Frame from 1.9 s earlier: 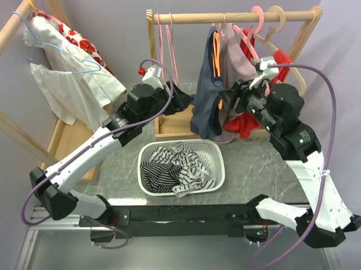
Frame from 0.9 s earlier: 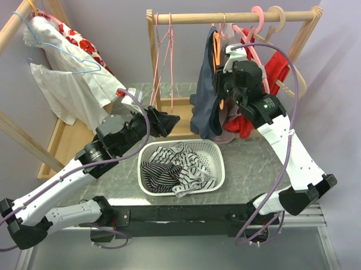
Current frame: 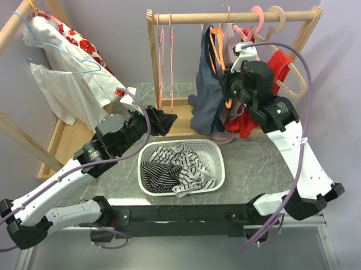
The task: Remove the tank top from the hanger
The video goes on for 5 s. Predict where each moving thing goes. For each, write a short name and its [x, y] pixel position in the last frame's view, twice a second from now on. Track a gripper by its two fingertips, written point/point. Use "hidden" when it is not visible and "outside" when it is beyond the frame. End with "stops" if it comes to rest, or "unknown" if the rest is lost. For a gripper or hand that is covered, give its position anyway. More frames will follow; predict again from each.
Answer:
navy blue tank top: [208, 90] [213, 93] [217, 104] [215, 122] [213, 134] [214, 135] [214, 134] [214, 134] [213, 132] [209, 133] [209, 134]
orange plastic hanger: [218, 59] [228, 65] [230, 77] [225, 102] [223, 118] [224, 118] [225, 117] [224, 117] [224, 121] [221, 126] [224, 128]
robot's left gripper: [163, 111]/[176, 114] [165, 111]/[183, 116] [171, 111]/[188, 118] [171, 91]/[190, 99] [189, 91]/[208, 100] [186, 95]/[205, 103] [183, 98]/[201, 108] [193, 98]/[205, 105] [195, 94]/[196, 95] [182, 86]/[183, 86] [181, 88]/[182, 88]
robot's right gripper: [220, 80]/[221, 80] [231, 88]/[233, 87] [239, 108]/[240, 107] [241, 128]/[242, 127] [237, 143]/[238, 143] [238, 144]/[239, 143] [238, 141]/[239, 140] [237, 142]/[238, 141] [237, 148]/[238, 147] [236, 155]/[237, 154] [243, 158]/[244, 157]

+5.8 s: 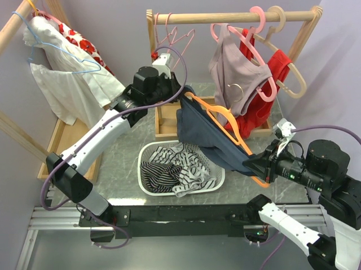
navy blue tank top: [209, 136] [211, 134] [210, 136] [209, 137] [209, 138] [206, 136] [205, 131] [205, 128] [204, 126] [204, 124] [204, 123]
orange plastic hanger: [227, 132] [231, 110] [226, 98] [223, 88] [220, 88] [211, 86] [204, 75] [201, 68] [197, 63] [193, 58] [191, 58]
robot's left gripper: [183, 90]/[184, 90] [180, 103]/[181, 103] [191, 124]/[194, 126] [180, 133]/[195, 141] [179, 124]/[196, 130] [182, 108]/[199, 115] [180, 109]/[197, 116] [194, 107]/[209, 116] [207, 107]/[214, 113] stops
robot's right gripper: [243, 160]/[244, 160] [245, 144]/[247, 143] [232, 129]/[233, 128] [230, 112]/[231, 112] [227, 114]/[229, 113] [217, 108]/[218, 108] [213, 98]/[215, 98] [213, 97]/[214, 97] [206, 89]/[207, 89] [202, 82]/[203, 82] [198, 81]/[199, 81]

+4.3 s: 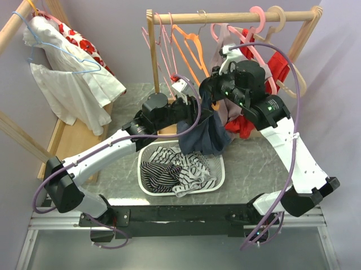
robot's left gripper: [208, 109]/[213, 112] [208, 109]/[213, 112] [208, 110]/[213, 113] [208, 113]/[212, 116] [211, 117]/[211, 117] [213, 119]/[213, 119] stops
robot's right gripper: [203, 84]/[204, 84] [198, 81]/[200, 80] [199, 84]/[200, 83] [198, 82]/[205, 80] [201, 83]/[207, 81] [204, 83]/[210, 81] [208, 82]/[208, 82] [213, 83]/[213, 83] [214, 85]/[214, 85] [215, 85]/[215, 85] [223, 100]/[223, 100]

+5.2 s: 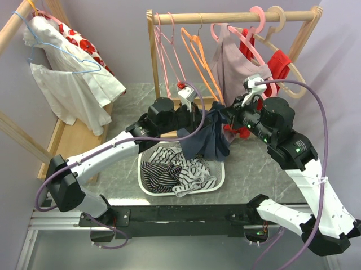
navy blue tank top: [206, 134] [203, 138] [198, 141] [197, 141] [199, 141] [200, 141] [199, 149] [197, 162] [194, 167] [188, 165] [186, 166]
orange plastic hanger: [202, 63] [197, 62] [198, 62] [197, 62] [197, 62] [196, 62] [197, 62] [197, 62] [195, 62] [195, 62] [192, 62]
robot's left gripper: [212, 122]/[212, 122] [197, 139]/[197, 139] [180, 149]/[186, 152] [160, 143]/[176, 148] [154, 138]/[172, 142] [154, 135]/[173, 139] [152, 128]/[172, 132] [149, 124]/[169, 127] stops
robot's right gripper: [221, 109]/[221, 109] [215, 133]/[215, 133] [204, 144]/[216, 142] [198, 140]/[214, 139] [200, 139]/[205, 139] [206, 132]/[206, 132] [208, 140]/[208, 140] [203, 152]/[203, 152] [204, 150]/[204, 150] [191, 149]/[191, 149] [182, 161]/[182, 161]

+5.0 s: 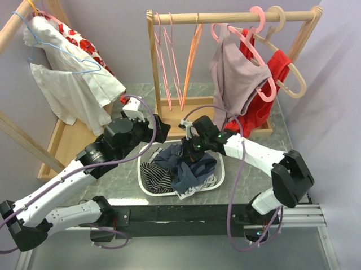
navy blue tank top: [186, 166] [182, 168] [184, 168] [184, 168] [184, 167] [185, 165] [184, 166] [181, 168] [176, 171] [174, 172] [173, 172]
orange plastic hanger: [192, 62] [192, 64] [194, 62] [192, 62] [193, 62] [192, 62] [195, 62] [194, 62] [195, 62] [195, 59] [192, 52]
white laundry basket: [181, 167] [179, 169] [179, 169] [179, 169] [179, 168] [180, 167] [179, 167] [176, 169] [171, 173] [169, 174] [168, 174]
wooden clothes rack: [226, 76] [226, 76] [226, 76] [226, 76] [226, 76] [226, 76] [226, 76] [226, 76] [226, 76] [224, 74] [221, 69]
robot's left gripper: [149, 121]/[169, 125] [149, 121]/[169, 124] [145, 119]/[165, 122] [156, 123]/[175, 129] [167, 130]/[184, 138] [167, 130]/[185, 137] [167, 130]/[185, 138] [167, 130]/[185, 137] [166, 129]/[184, 137] stops
robot's right gripper: [182, 162]/[182, 162] [174, 168]/[180, 165] [189, 144]/[202, 140] [210, 134]/[224, 134] [210, 141]/[224, 142] [208, 133]/[221, 135] [214, 137]/[227, 140] [210, 139]/[222, 141] [200, 138]/[212, 140] [197, 141]/[209, 141] [191, 134]/[203, 134]

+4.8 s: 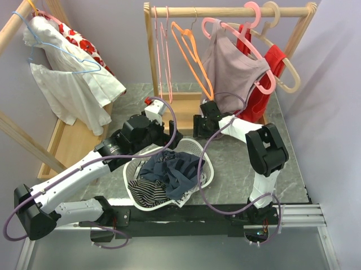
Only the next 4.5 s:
navy blue tank top: [173, 172] [173, 172] [173, 172] [173, 172] [173, 172] [169, 163] [168, 157] [169, 155] stops
orange plastic hanger: [192, 55] [191, 48] [190, 49] [190, 50] [191, 50] [190, 50] [189, 50] stops
white laundry basket: [168, 174] [168, 174] [168, 174] [168, 174] [168, 174] [164, 163] [161, 155] [162, 151] stops
robot's left gripper: [164, 127]/[182, 134] [165, 128]/[183, 135] [165, 127]/[183, 135] [164, 126]/[182, 133] [164, 125]/[182, 133] [163, 125]/[181, 132] [162, 124]/[180, 131] [166, 124]/[184, 131] [171, 123]/[188, 132] [173, 124]/[190, 132]
robot's right gripper: [193, 136]/[205, 137] [189, 132]/[201, 132] [189, 130]/[201, 130] [195, 129]/[206, 128] [196, 152]/[205, 150] [195, 150]/[196, 150] [197, 142]/[199, 142] [216, 98]/[230, 100] [231, 67]/[249, 70] [242, 57]/[261, 61]

